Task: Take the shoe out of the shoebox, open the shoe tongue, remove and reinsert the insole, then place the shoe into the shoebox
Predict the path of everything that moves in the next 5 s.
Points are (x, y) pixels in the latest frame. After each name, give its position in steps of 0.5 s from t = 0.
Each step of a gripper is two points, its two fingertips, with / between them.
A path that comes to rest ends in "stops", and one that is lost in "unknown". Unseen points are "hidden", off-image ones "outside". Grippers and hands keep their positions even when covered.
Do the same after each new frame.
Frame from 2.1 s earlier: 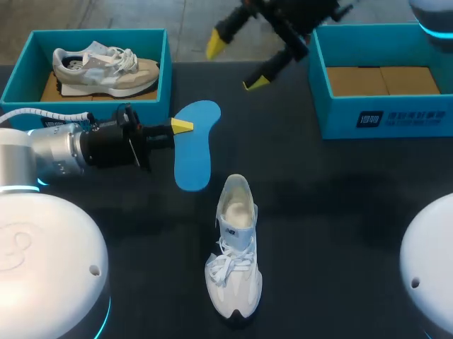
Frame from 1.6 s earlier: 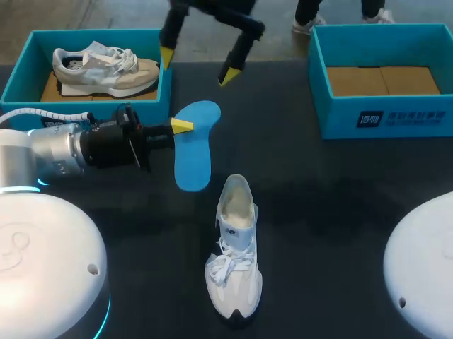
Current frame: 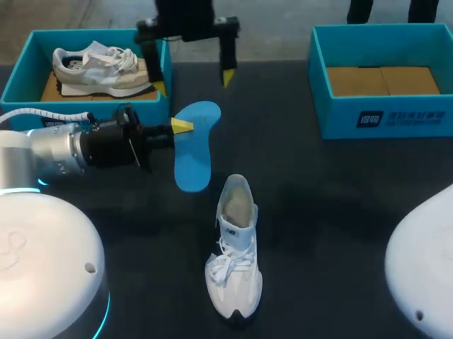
black and blue insole: (195, 145) (195, 145) (195, 145) (195, 145) (194, 145) (189, 136) (179, 118) (169, 100) (165, 90) (167, 92) (174, 111)
robot's left gripper: (193, 129)/(193, 127) (193, 129)/(193, 127) (193, 129)/(192, 127) (193, 129)/(192, 127) (193, 129)/(192, 127) (186, 125)/(186, 123) (172, 118)/(171, 118) (169, 110)/(169, 110) (166, 107)/(166, 108) (168, 105)/(168, 108) (172, 110)/(172, 112)
robot's right gripper: (168, 95)/(220, 86) (199, 91)/(249, 89) (206, 99)/(250, 109) (210, 106)/(241, 127) (217, 106)/(231, 135) (223, 109)/(225, 140) stops

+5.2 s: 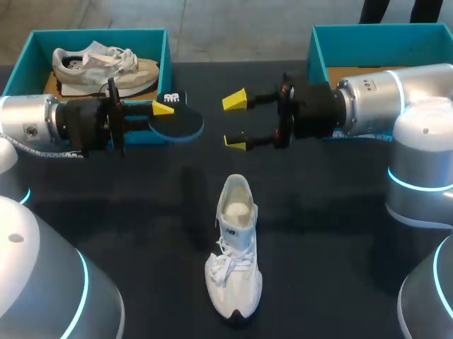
black and blue insole: (176, 119) (179, 126) (184, 133) (185, 133) (186, 136) (190, 139) (196, 136) (200, 134) (202, 134) (204, 134) (207, 132)
robot's left gripper: (173, 113)/(173, 115) (175, 117)/(175, 120) (183, 122)/(183, 124) (184, 121)/(184, 123) (184, 121)/(184, 123) (188, 127)/(188, 129) (195, 125)/(195, 127) (199, 124)/(199, 126) (200, 123)/(200, 124) (202, 124)/(203, 126) (201, 119)/(203, 132)
robot's right gripper: (223, 108)/(224, 139) (223, 108)/(225, 139) (223, 108)/(225, 140) (223, 108)/(225, 140) (209, 109)/(217, 140) (204, 120)/(210, 151) (197, 131)/(201, 148) (197, 132)/(200, 146) (201, 136)/(204, 147) (204, 137)/(205, 145) (205, 140)/(205, 141)

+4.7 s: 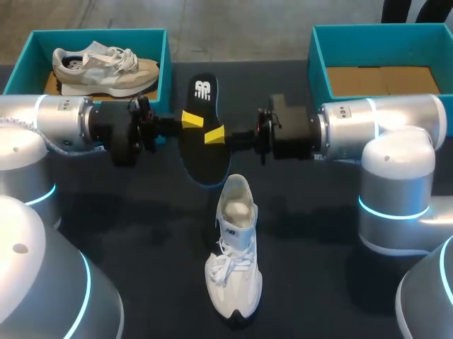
black and blue insole: (205, 134) (209, 131) (216, 127) (222, 123) (231, 122) (241, 126) (241, 129) (234, 127) (231, 132) (231, 138) (236, 145)
robot's left gripper: (202, 124)/(202, 126) (192, 117)/(193, 140) (160, 133)/(149, 168) (164, 133)/(142, 166) (181, 152)/(154, 185) (185, 163)/(162, 198) (182, 169)/(163, 204) (198, 171)/(182, 202) (202, 171)/(186, 201) (204, 180)/(189, 209) (204, 180)/(189, 209)
robot's right gripper: (204, 141)/(205, 142) (210, 136)/(210, 138) (224, 132)/(224, 133) (226, 131)/(227, 131) (241, 139)/(241, 139) (248, 145)/(249, 145) (244, 146)/(245, 146) (236, 150)/(236, 150) (234, 152)/(234, 152) (232, 160)/(232, 159) (236, 167)/(237, 166)

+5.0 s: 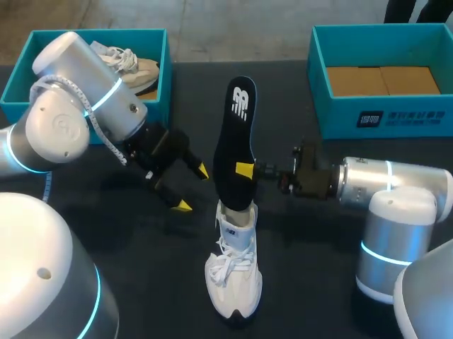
black and blue insole: (236, 145) (238, 151) (240, 158) (242, 164) (242, 169) (241, 172) (241, 175) (241, 177) (240, 180) (238, 185) (237, 188)
robot's left gripper: (204, 180)/(189, 209) (204, 180)/(190, 209) (204, 180)/(190, 209) (204, 180)/(190, 209) (204, 180)/(190, 209) (204, 180)/(190, 209) (204, 185)/(190, 213) (209, 186)/(197, 214) stops
robot's right gripper: (236, 167)/(237, 167) (237, 173)/(238, 172) (239, 179)/(240, 178) (239, 185)/(239, 184) (240, 190)/(240, 189) (239, 193)/(240, 193) (239, 195)/(240, 195) (240, 197)/(240, 197) (240, 201)/(240, 200) (238, 207)/(238, 206) (239, 213)/(239, 212)

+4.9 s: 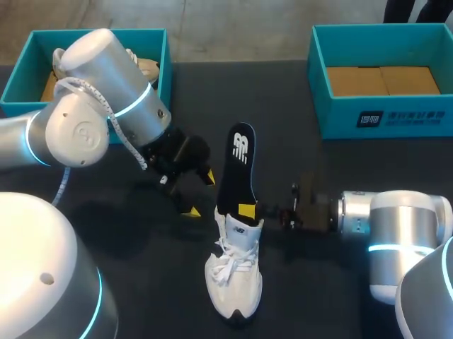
black and blue insole: (237, 188) (235, 188) (233, 187) (234, 187) (234, 187) (233, 195) (233, 203) (231, 201) (230, 203) (233, 210) (234, 214)
robot's right gripper: (239, 210)/(239, 210) (235, 211)/(235, 210) (232, 206)/(233, 203) (232, 197)/(233, 194) (232, 194)/(234, 192) (233, 202)/(233, 201) (232, 212)/(233, 211) (227, 206)/(230, 201) (225, 194)/(225, 193) (230, 200)/(230, 200) (228, 213)/(228, 212)

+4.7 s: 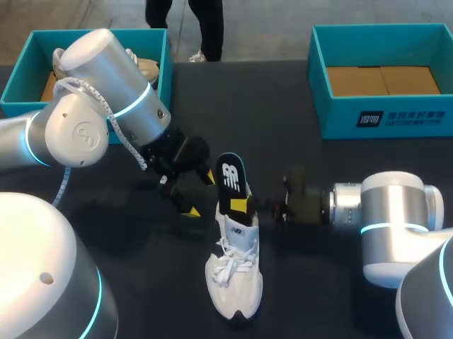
black and blue insole: (234, 213) (234, 215) (233, 218) (232, 220) (232, 223) (233, 226) (233, 229) (232, 230) (233, 234) (234, 241) (234, 241)
robot's right gripper: (231, 205)/(231, 205) (226, 212)/(227, 210) (223, 196)/(224, 194) (226, 202)/(227, 202) (227, 209)/(228, 207) (223, 196)/(225, 195) (227, 205)/(227, 205) (225, 202)/(228, 198) (228, 195)/(229, 194) (231, 209)/(231, 209) (226, 204)/(231, 201)

